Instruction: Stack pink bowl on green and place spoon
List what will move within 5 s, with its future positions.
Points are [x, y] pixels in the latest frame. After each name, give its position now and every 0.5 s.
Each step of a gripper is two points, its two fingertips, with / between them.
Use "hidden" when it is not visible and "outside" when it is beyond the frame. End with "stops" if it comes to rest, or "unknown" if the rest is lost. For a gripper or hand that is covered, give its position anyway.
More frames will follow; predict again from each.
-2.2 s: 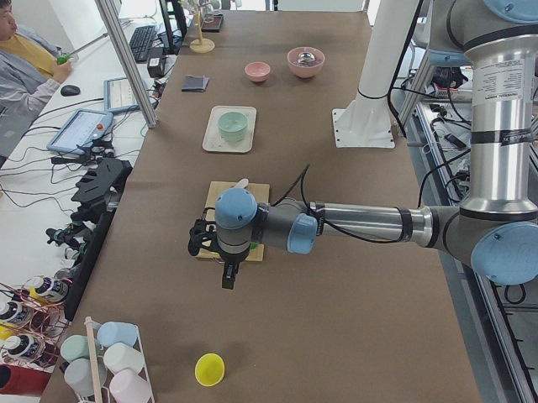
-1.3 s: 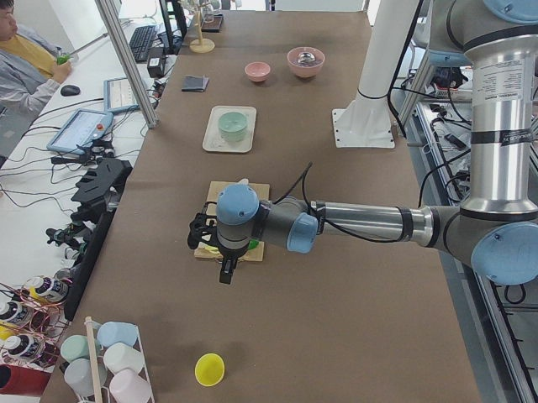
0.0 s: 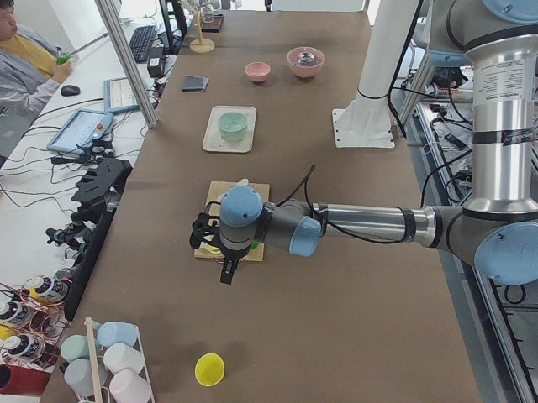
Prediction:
small pink bowl: [257, 71] [257, 71] [257, 71] [257, 72] [258, 73] [252, 77] [240, 84] [229, 91] [226, 100] [225, 110] [227, 115]
left gripper: [225, 284]/[227, 280] [223, 282]/[225, 278] [221, 280]/[223, 276] [219, 276]/[220, 273] [216, 269]/[217, 266] [218, 252]/[219, 249] [224, 226]/[226, 223] [230, 200]/[232, 196] stops
right gripper: [268, 12]/[268, 10] [265, 30]/[265, 28] [262, 47]/[262, 45] [260, 62]/[260, 60] [259, 66]/[259, 64] [253, 72]/[253, 69] [244, 79]/[244, 76] [234, 86]/[235, 82] [232, 94]/[233, 91] [232, 104]/[234, 100] [234, 109]/[237, 106]

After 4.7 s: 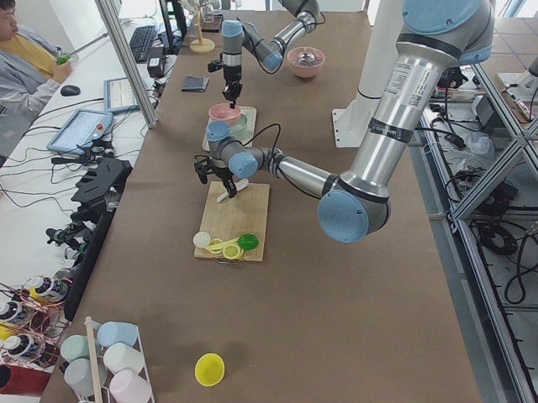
white spoon: [234, 190] [234, 190] [234, 190] [236, 190] [233, 166] [228, 130] [225, 109] hidden hidden hidden [228, 124]
left gripper: [230, 198]/[235, 194] [230, 199]/[235, 195] [230, 198]/[235, 194] [230, 196]/[235, 192] [228, 171]/[233, 168] [224, 135]/[229, 132] [222, 127]/[226, 125] [222, 158]/[225, 155] [222, 189]/[225, 186] [223, 231]/[226, 228] [224, 274]/[227, 271]
right gripper: [232, 108]/[235, 105] [236, 109]/[239, 106] [235, 105]/[241, 101] [232, 97]/[242, 93] [231, 81]/[241, 77] [231, 60]/[239, 57] [233, 46]/[239, 43] [237, 40]/[241, 37] [242, 33]/[244, 32] [246, 27]/[248, 25] [251, 20]/[253, 19]

